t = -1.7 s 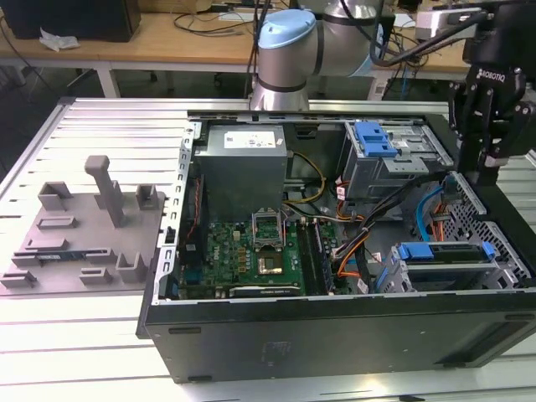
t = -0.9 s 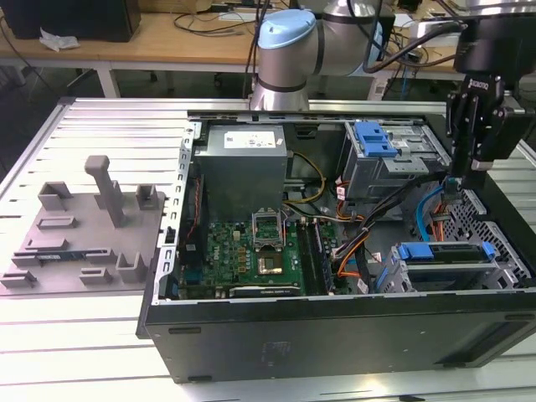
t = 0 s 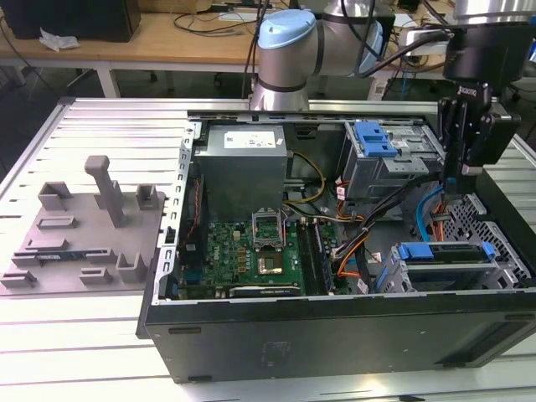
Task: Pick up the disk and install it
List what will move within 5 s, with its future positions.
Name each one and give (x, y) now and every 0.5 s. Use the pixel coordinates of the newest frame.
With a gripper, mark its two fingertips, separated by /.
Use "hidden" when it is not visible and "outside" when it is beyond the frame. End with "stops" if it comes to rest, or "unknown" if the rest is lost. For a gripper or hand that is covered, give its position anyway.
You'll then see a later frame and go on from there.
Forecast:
gripper: (453, 181)/(464, 191) (452, 183)/(464, 193) (448, 187)/(459, 197) stops

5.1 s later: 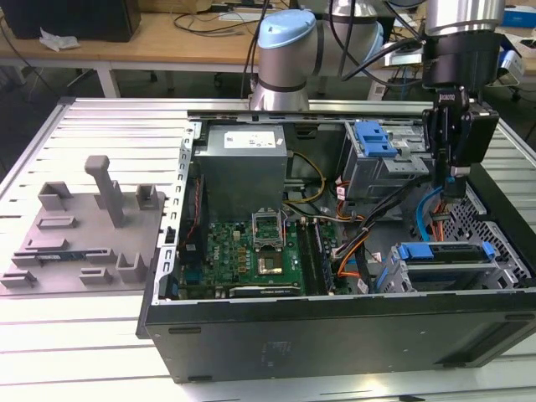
gripper: (444, 188)/(456, 195) (442, 189)/(454, 196) (446, 190)/(449, 192) (447, 190)/(449, 192) (447, 191)/(449, 192) (447, 191)/(449, 192) (448, 191)/(450, 193) (451, 192)/(453, 194) (447, 191)/(449, 193) (448, 194)/(450, 196) (450, 197)/(452, 200)

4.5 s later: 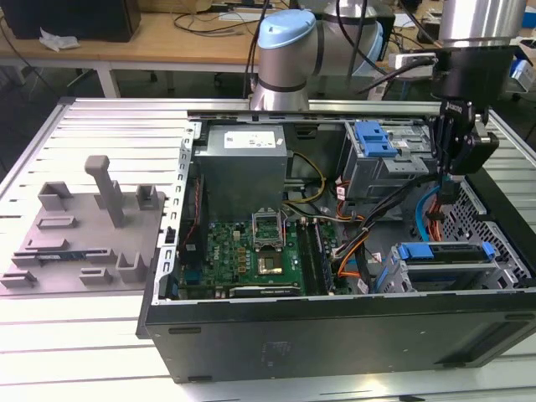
black SATA power connector: (446, 199) (450, 203) (454, 207) (458, 211) (457, 213) (458, 215) (463, 222) (464, 225) (464, 227) (465, 229) (465, 231)
gripper: (448, 194)/(450, 196) (450, 197)/(452, 200) (457, 201)/(459, 203) (461, 211)/(464, 214) (461, 215)/(463, 218) (459, 211)/(461, 215) (466, 217)/(468, 222) (469, 224)/(471, 228) (467, 224)/(469, 229) (468, 228)/(470, 233) (468, 228)/(470, 233)

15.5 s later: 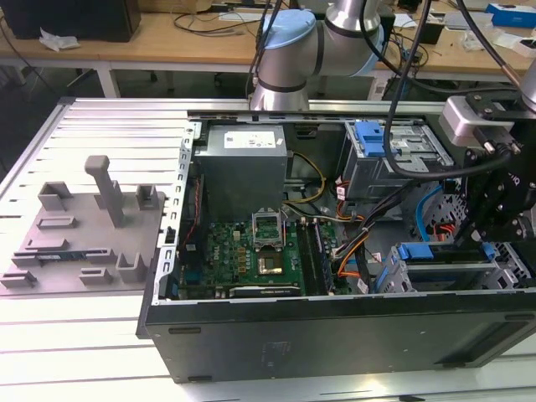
gripper: (466, 240)/(468, 245) (466, 241)/(468, 246) (465, 241)/(467, 246) (465, 242)/(467, 247) (464, 239)/(468, 249) (466, 227)/(475, 246) (471, 219)/(481, 237) (474, 213)/(484, 232) stops

